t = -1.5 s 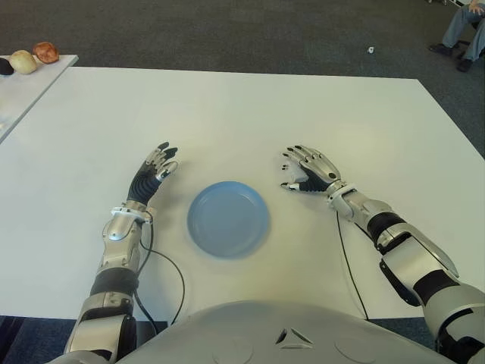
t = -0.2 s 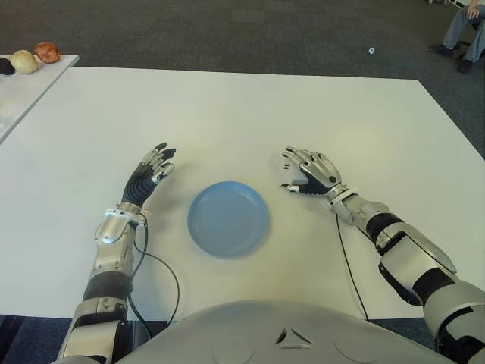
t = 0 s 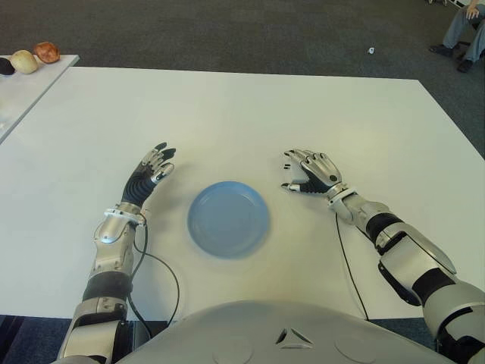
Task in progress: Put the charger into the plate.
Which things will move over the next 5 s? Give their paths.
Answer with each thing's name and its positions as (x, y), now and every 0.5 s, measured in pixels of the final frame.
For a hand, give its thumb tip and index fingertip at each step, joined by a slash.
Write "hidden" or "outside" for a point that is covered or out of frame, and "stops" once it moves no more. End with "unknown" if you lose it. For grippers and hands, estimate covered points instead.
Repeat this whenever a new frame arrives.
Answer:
left robot hand: (173, 165)/(166, 143) (171, 164)/(166, 143) (170, 163)/(165, 143) (168, 163)/(165, 143) (167, 162)/(163, 142) (166, 162)/(162, 142) (164, 161)/(161, 142) (161, 159)/(159, 141) (157, 157)/(156, 138) (153, 155)/(153, 136) (153, 155)/(153, 136)
right robot hand: (282, 185)/(284, 154) (282, 185)/(285, 153) (283, 185)/(287, 152) (283, 185)/(287, 152) (283, 185)/(288, 152) (283, 185)/(288, 152) (283, 185)/(288, 152) (283, 185)/(290, 153) (283, 184)/(294, 156) (283, 184)/(297, 158) (283, 184)/(298, 158)

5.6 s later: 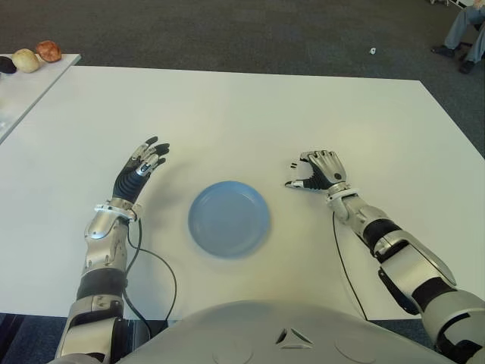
white charger: (306, 171) (320, 160) (307, 138) (288, 131) (267, 134) (244, 155) (241, 164) (240, 166) (240, 177) (236, 205) (229, 212)
left robot hand: (157, 156)/(157, 137) (164, 157)/(164, 139) (168, 159)/(167, 141) (171, 158)/(170, 141) (174, 157)/(172, 140) (176, 156)/(174, 140) (177, 155)/(175, 139) stops
right robot hand: (286, 184)/(300, 159) (296, 175)/(312, 149) (280, 155)/(300, 122) (260, 150)/(281, 115) (238, 153)/(259, 118) (217, 173)/(237, 141) (214, 182)/(234, 150) (214, 184)/(232, 152) (216, 189)/(226, 150) (215, 180)/(222, 136) (216, 179)/(222, 136)

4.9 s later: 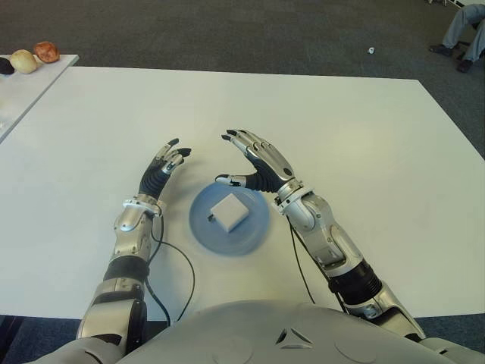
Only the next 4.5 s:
right robot hand: (216, 179)/(222, 136) (216, 179)/(222, 136) (261, 152)/(280, 117) (308, 138)/(340, 116) (314, 152)/(335, 136) (310, 158)/(331, 143) (306, 155)/(327, 140) (296, 157)/(314, 138) (289, 159)/(306, 138) (286, 159)/(301, 138)

